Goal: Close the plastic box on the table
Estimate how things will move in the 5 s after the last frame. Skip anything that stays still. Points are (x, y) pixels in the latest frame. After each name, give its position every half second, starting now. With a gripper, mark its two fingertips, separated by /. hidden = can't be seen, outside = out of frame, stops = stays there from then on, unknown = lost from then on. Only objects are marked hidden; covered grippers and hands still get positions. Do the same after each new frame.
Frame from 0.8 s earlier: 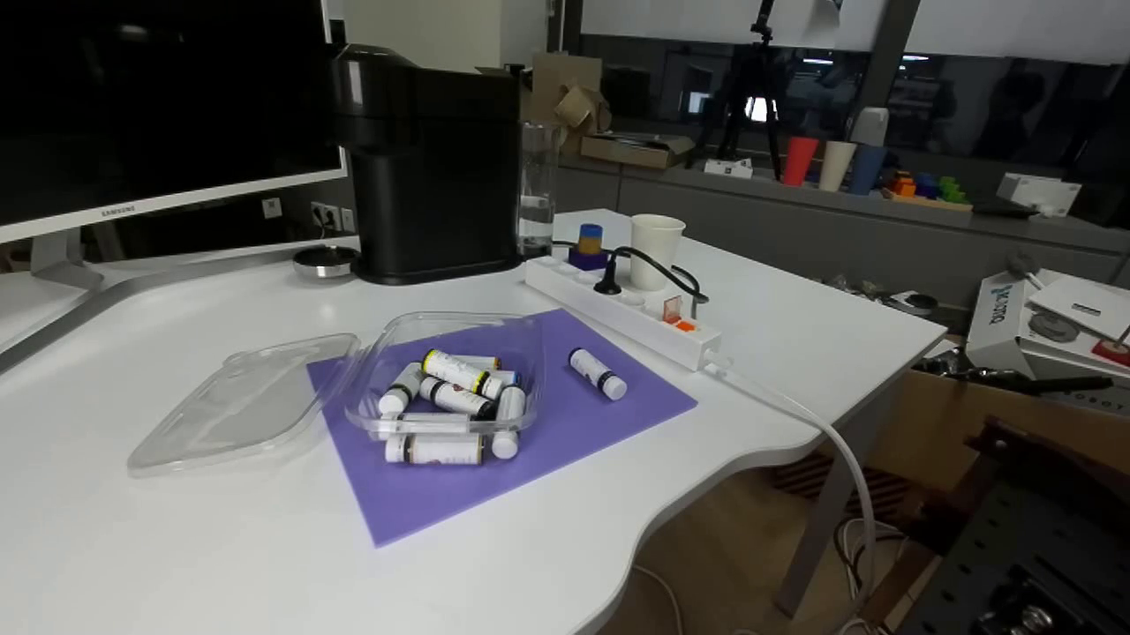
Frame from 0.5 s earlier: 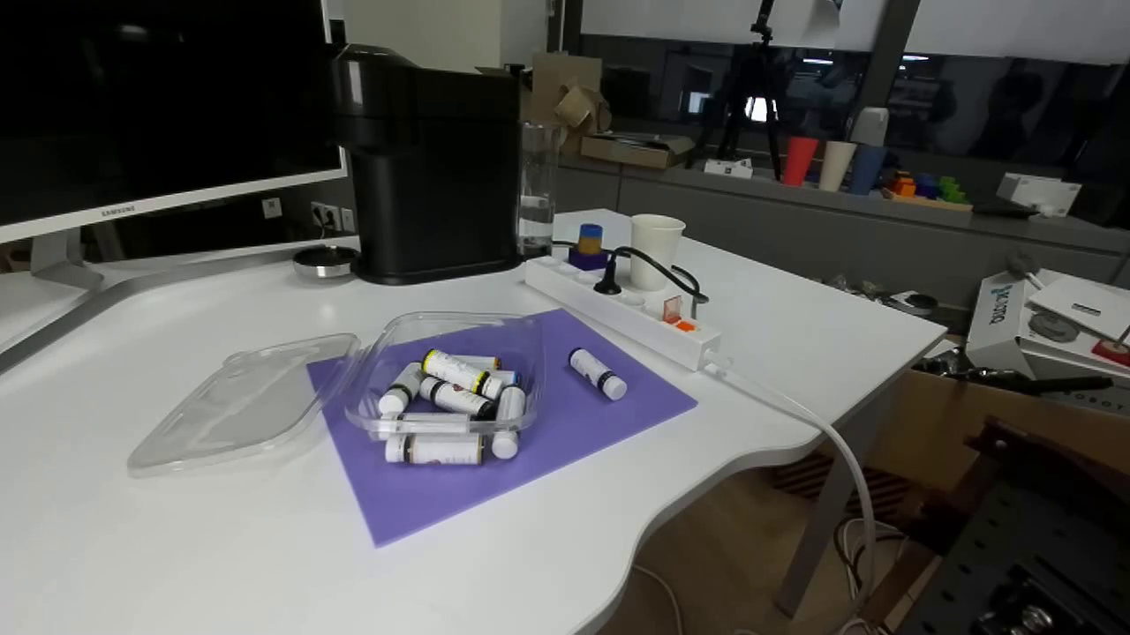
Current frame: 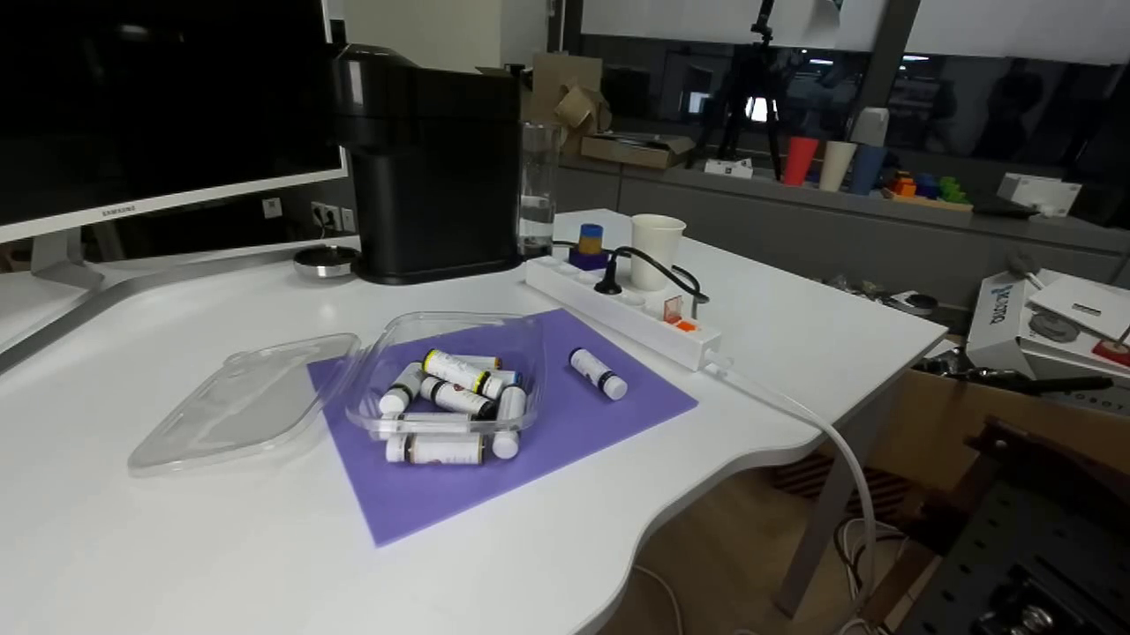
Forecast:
clear plastic box lid: (247, 402) (247, 402) (247, 402) (247, 402) (247, 402) (247, 402) (247, 402) (247, 402) (247, 402) (245, 398) (245, 359)
black robot gripper: outside outside (466, 247)/(521, 185) (421, 333)/(462, 250) (411, 391)/(429, 295) (424, 426)/(416, 338) (351, 459)/(350, 379) (304, 502)/(305, 428) (267, 526)/(269, 467) (222, 506)/(230, 464) (222, 443)/(230, 409)

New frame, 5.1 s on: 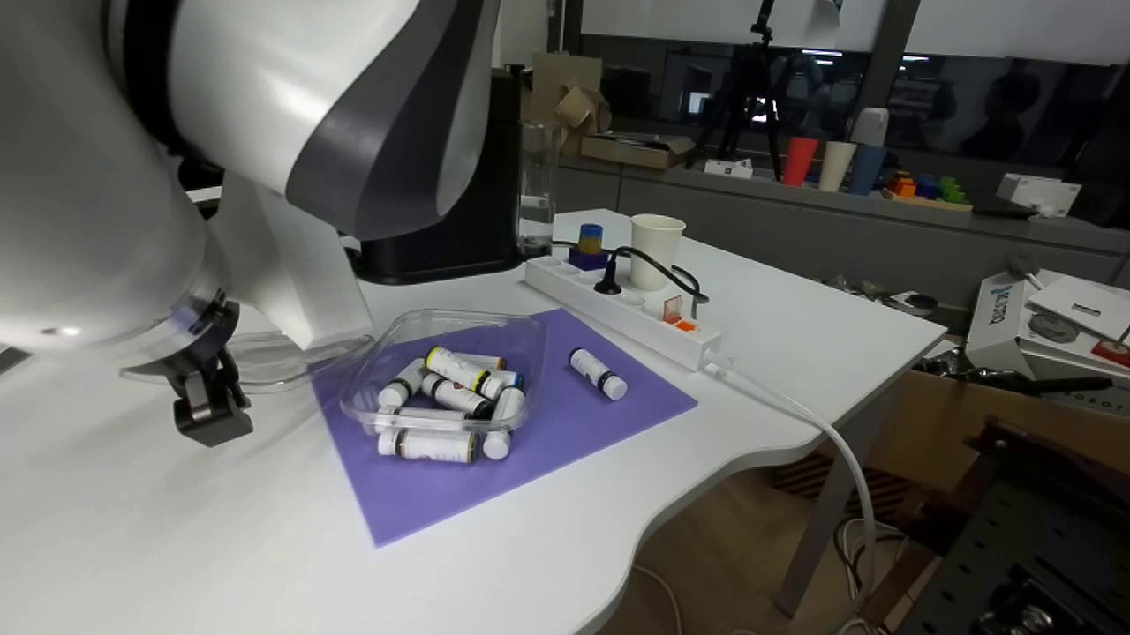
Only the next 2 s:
clear plastic box lid: (245, 353) (274, 313) (305, 269) (361, 275) (434, 326)
black robot gripper: (224, 434)/(231, 400) (179, 346)/(195, 318) (199, 239)/(226, 225) (320, 186)/(351, 181) (436, 210)/(470, 231)

